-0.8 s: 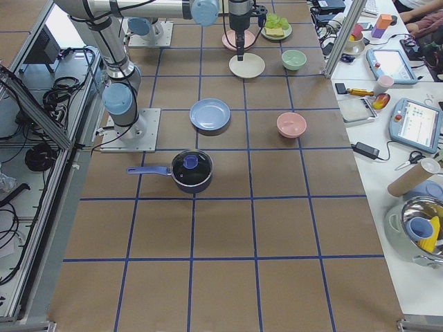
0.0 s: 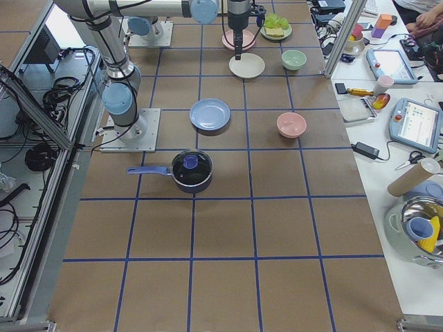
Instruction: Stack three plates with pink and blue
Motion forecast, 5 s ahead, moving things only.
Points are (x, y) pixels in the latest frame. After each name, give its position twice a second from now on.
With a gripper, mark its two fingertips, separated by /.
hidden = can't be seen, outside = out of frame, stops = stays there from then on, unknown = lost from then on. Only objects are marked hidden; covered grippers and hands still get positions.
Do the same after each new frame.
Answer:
pink plate: (238, 40) (238, 40) (238, 40) (238, 40) (238, 40) (244, 39) (245, 44) (245, 53) (245, 58) (246, 61) (247, 64)
blue plate: (210, 114) (210, 114) (210, 114) (210, 114) (210, 114) (210, 114) (211, 114) (213, 115) (217, 110) (223, 103) (229, 96)
left gripper: (237, 59)/(238, 56) (232, 83)/(233, 79) (223, 101)/(225, 97) (214, 116)/(216, 112) (205, 131)/(207, 126) (205, 133)/(206, 130) (205, 134)/(206, 130) (205, 132)/(206, 130) (210, 127)/(211, 125) (217, 121)/(218, 119) (224, 113)/(225, 111)
right gripper: outside outside outside outside (235, 53)/(235, 49) (242, 47)/(242, 44) (246, 50)/(246, 48) (247, 59)/(247, 57) (251, 58)/(251, 55) (256, 51)/(255, 48) (260, 45)/(259, 41)

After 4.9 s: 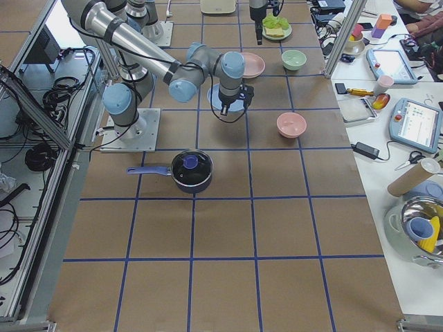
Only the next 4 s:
blue plate: (228, 98) (234, 87) (240, 76) (245, 65) stops
left gripper: (224, 115)/(224, 113) (228, 102)/(229, 100) (233, 88)/(234, 86) (238, 75)/(238, 73) (245, 76)/(246, 73) (253, 78)/(254, 75) (254, 76)/(255, 72) (244, 66)/(245, 62) (238, 59)/(239, 56)

